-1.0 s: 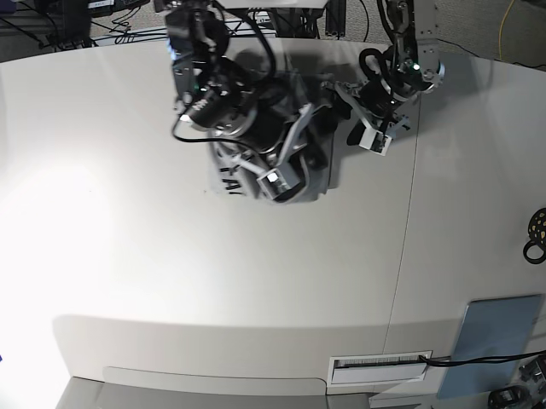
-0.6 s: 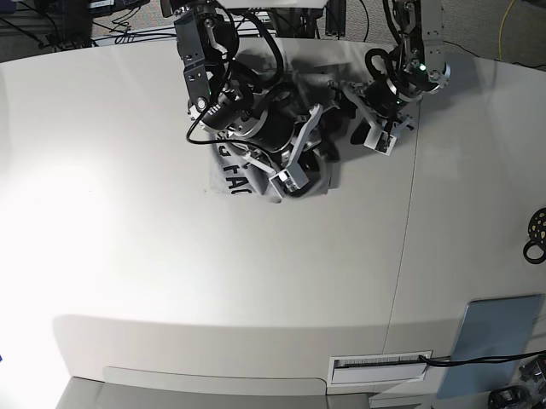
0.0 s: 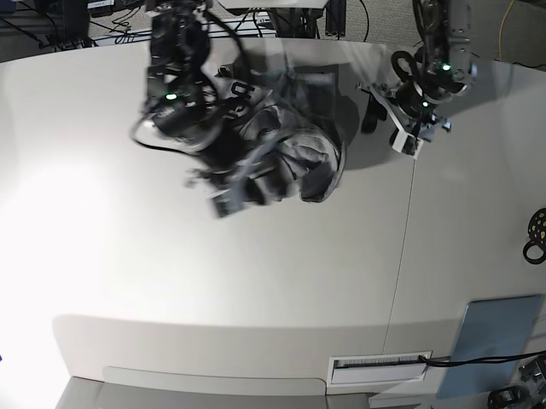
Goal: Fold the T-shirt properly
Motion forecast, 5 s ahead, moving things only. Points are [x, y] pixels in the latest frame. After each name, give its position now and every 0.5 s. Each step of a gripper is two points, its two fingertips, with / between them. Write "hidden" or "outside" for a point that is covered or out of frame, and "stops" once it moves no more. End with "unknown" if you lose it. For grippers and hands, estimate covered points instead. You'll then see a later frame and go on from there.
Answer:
grey T-shirt with black lettering: [277, 135] [277, 135] [277, 135] [283, 131] [288, 128] [288, 128] [295, 128] [310, 130] [323, 137] stops
robot's left gripper: [388, 146]/[363, 135] [325, 152]/[299, 135] [294, 132]/[291, 130] [360, 99]/[357, 97] [388, 97]/[361, 81] [350, 154]/[322, 141] [334, 177]/[313, 169] [383, 193]/[380, 192] [419, 184]/[404, 180] [350, 125]/[349, 124] [341, 83]/[340, 82]
robot's right gripper: [291, 181]/[273, 190] [124, 163]/[107, 164] [112, 149]/[94, 149] [111, 152]/[94, 152] [111, 152]/[94, 152] [111, 152]/[94, 152] [112, 149]/[94, 149] [112, 149]/[94, 149] [111, 150]/[94, 151] [163, 199]/[163, 199] [260, 220]/[260, 221]

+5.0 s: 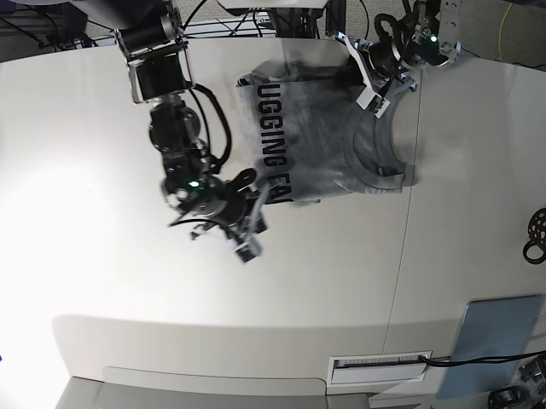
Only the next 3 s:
grey T-shirt with black lettering: [323, 137] [318, 164] [318, 176] [321, 177] stops
robot's left gripper: [341, 83]/[340, 82] [350, 128]/[349, 128] [374, 184]/[373, 184] [392, 200]/[391, 200] [431, 68]/[430, 68] outside outside
robot's right gripper: [260, 220]/[260, 221] [242, 196]/[241, 196] [254, 136]/[253, 136] [190, 137]/[190, 137] [101, 26]/[100, 26] outside outside

